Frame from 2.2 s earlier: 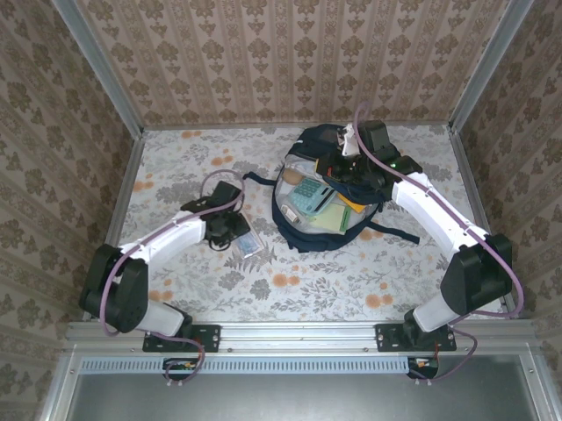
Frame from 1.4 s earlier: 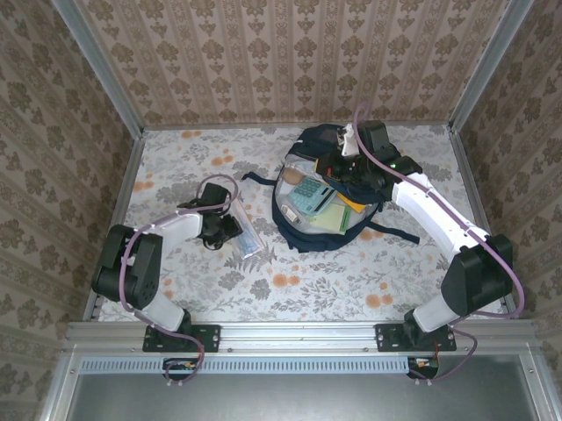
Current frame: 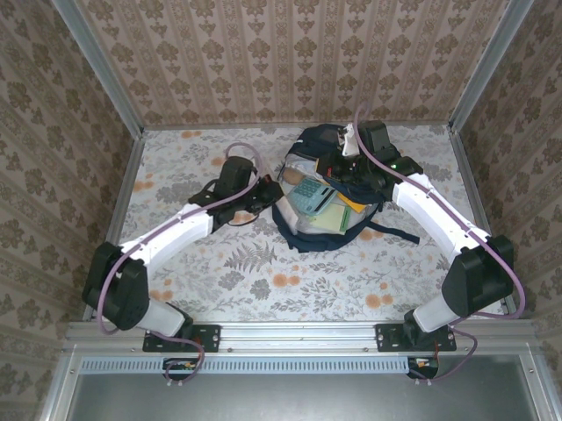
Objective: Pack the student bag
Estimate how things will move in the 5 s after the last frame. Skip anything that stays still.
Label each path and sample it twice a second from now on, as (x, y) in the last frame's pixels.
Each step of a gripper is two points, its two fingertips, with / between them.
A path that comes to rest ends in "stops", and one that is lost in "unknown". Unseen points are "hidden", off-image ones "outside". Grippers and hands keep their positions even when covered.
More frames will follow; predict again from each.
clear stationery pack with white card: (280, 201) (301, 198) (304, 196) (300, 199) (300, 199) (300, 199) (294, 198) (289, 196) (289, 196) (296, 202) (315, 207)
teal calculator: (312, 196) (312, 196) (312, 196) (313, 196) (313, 196) (313, 196) (309, 197) (306, 197) (306, 197) (312, 199) (326, 197)
green notepad: (331, 218) (331, 218) (331, 218) (331, 218) (331, 218) (331, 218) (325, 218) (320, 218) (319, 218) (326, 218) (342, 211)
yellow book: (342, 190) (342, 190) (342, 190) (342, 190) (342, 190) (342, 190) (339, 188) (336, 187) (335, 188) (334, 182) (334, 176)
robot's left gripper: (283, 192)/(283, 192) (305, 190)/(305, 190) (307, 191)/(313, 184) (292, 194)/(305, 184) (266, 214)/(280, 206) (281, 218)/(281, 218) (282, 176)/(282, 176) (262, 204)/(273, 198) (257, 218)/(273, 213) (268, 218)/(268, 218) (299, 226)/(299, 226)
robot's right gripper: (315, 168)/(316, 168) (315, 168)/(316, 168) (315, 168)/(316, 168) (316, 167)/(317, 168) (316, 167)/(317, 168) (316, 167)/(317, 168) (324, 137)/(325, 137) (309, 133)/(310, 133) (308, 144)/(309, 145) (304, 130)/(305, 130) (291, 126)/(292, 126)

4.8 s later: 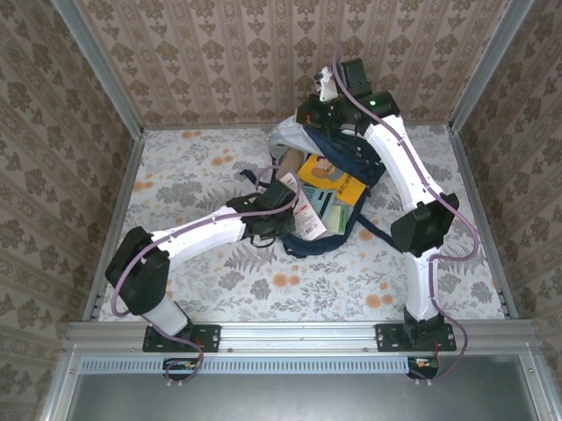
navy backpack: (325, 182) (323, 178) (326, 174) (324, 174) (323, 174) (322, 173) (322, 173) (321, 173) (320, 171) stops
clear stationery pack with white card: (302, 207) (335, 206) (340, 204) (335, 205) (331, 206) (329, 206) (329, 206) (328, 206) (326, 202) (324, 197) (323, 196)
teal calculator: (316, 201) (340, 191) hidden hidden (343, 191) (342, 192) (340, 194) (338, 196) hidden hidden hidden
green notepad: (331, 218) (359, 199) (364, 196) (361, 196) (358, 197) (357, 198) (355, 200) (354, 201) (351, 198) (348, 195) (347, 195)
robot's left gripper: (286, 226)/(286, 226) (332, 223)/(332, 223) (339, 230)/(340, 229) (338, 236)/(346, 234) (323, 232)/(340, 227) (318, 232)/(335, 226) (316, 233)/(333, 227) (315, 234)/(332, 228) (315, 235)/(332, 229) (312, 236)/(329, 231) (314, 216)/(332, 216)
robot's right gripper: (295, 119)/(296, 119) (306, 150)/(311, 151) (353, 181)/(364, 185) (366, 227)/(377, 233) (360, 218)/(373, 225) (360, 219)/(372, 225) (379, 234)/(391, 240) (370, 216)/(381, 222) (368, 210)/(370, 211) (359, 199)/(362, 201) (365, 191)/(372, 197)

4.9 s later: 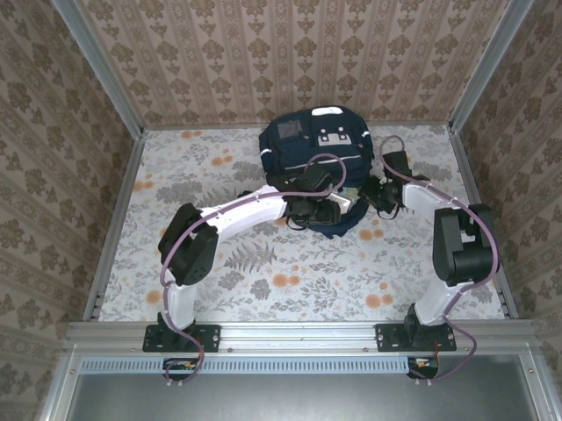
navy backpack: (317, 168) (317, 168) (317, 168) (316, 168) (316, 168) (316, 168) (317, 168) (317, 168) (322, 170) (340, 175) (344, 176)
clear stationery pack with white card: (323, 196) (323, 197) (322, 198) (322, 198) (321, 200) (318, 201) (317, 201) (316, 201) (322, 202) (352, 208) (358, 210)
robot's left gripper: (316, 218)/(333, 218) (313, 211)/(331, 213) (314, 215)/(331, 217) (318, 216)/(334, 219) (325, 219)/(341, 221) (279, 195)/(296, 193) (257, 195)/(271, 190) (264, 193)/(271, 190) (276, 204)/(279, 203) (287, 205)/(293, 203) (292, 210)/(301, 210)
robot's right gripper: (362, 196)/(369, 201) (361, 189)/(367, 195) (359, 186)/(360, 187) (350, 186)/(352, 190) (360, 185)/(366, 192) (352, 199)/(362, 207) (317, 202)/(330, 212) (310, 188)/(317, 197) (332, 185)/(333, 186) (374, 193)/(375, 194) (370, 192)/(375, 199)

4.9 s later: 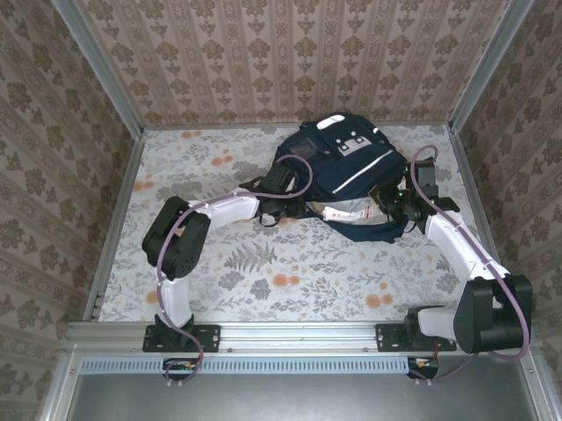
navy backpack: (344, 176) (344, 175) (344, 175) (340, 173) (327, 164) stops
robot's left gripper: (293, 210)/(301, 209) (273, 194)/(288, 189) (288, 185)/(294, 182) (284, 185)/(284, 185) (282, 197)/(282, 197) (288, 204)/(288, 204) (296, 209)/(296, 209) (296, 209)/(296, 209) (297, 207)/(297, 207) (296, 205)/(296, 205) (283, 203)/(283, 203)
robot's right gripper: (372, 194)/(374, 197) (354, 207)/(364, 217) (325, 216)/(339, 225) (317, 209)/(332, 218) (321, 195)/(333, 205) (323, 191)/(337, 202) (329, 187)/(346, 197) (323, 225)/(330, 225) (315, 222)/(323, 221) (321, 218)/(322, 218) (341, 214)/(342, 214)

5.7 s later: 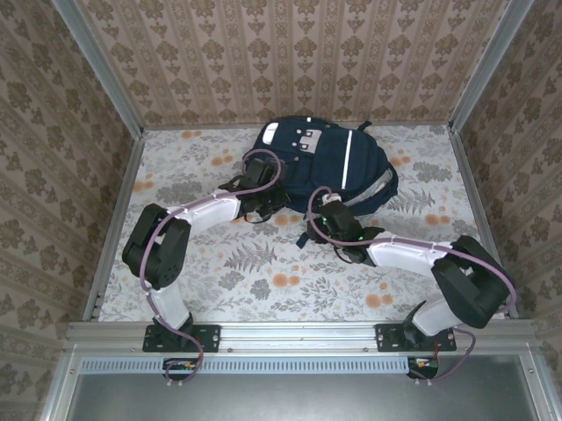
navy backpack: (322, 165) (322, 165) (322, 165) (321, 164) (294, 171) (284, 175) stops
robot's left gripper: (286, 202)/(286, 202) (287, 203)/(287, 203) (286, 203)/(286, 203) (276, 198)/(276, 198) (244, 193)/(244, 193) (260, 212)/(272, 205) (261, 225)/(275, 214) (264, 214)/(267, 211) (270, 207)/(270, 207) (278, 202)/(278, 202) (272, 213)/(279, 206)
robot's right gripper: (312, 224)/(322, 223) (303, 222)/(314, 221) (308, 217)/(309, 217) (334, 218)/(334, 218) (349, 220)/(350, 220) (331, 228)/(331, 228) (320, 233)/(326, 232) (297, 232)/(310, 230) (301, 230)/(314, 229) (305, 225)/(314, 225) (306, 228)/(315, 228)

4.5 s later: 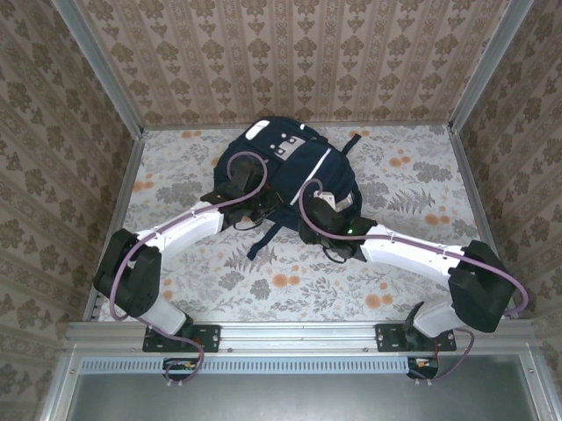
navy backpack: (287, 175) (287, 175) (287, 175) (287, 175) (287, 175) (287, 175) (287, 175) (285, 175) (272, 182) (267, 184) (268, 183)
robot's left gripper: (278, 202)/(278, 202) (271, 214)/(279, 207) (270, 224)/(278, 215) (276, 215)/(276, 215) (277, 213)/(277, 213) (276, 213)/(276, 213) (276, 213)/(276, 213) (270, 211)/(270, 211) (238, 212)/(238, 212) (232, 219)/(242, 208) (276, 238)/(286, 227)
robot's right gripper: (305, 225)/(314, 226) (306, 228)/(315, 228) (306, 228)/(317, 228) (308, 228)/(316, 228) (300, 224)/(310, 223) (300, 223)/(309, 222) (308, 223)/(312, 223) (329, 222)/(332, 222) (338, 222)/(342, 222) (328, 220)/(343, 220) (333, 219)/(348, 220)

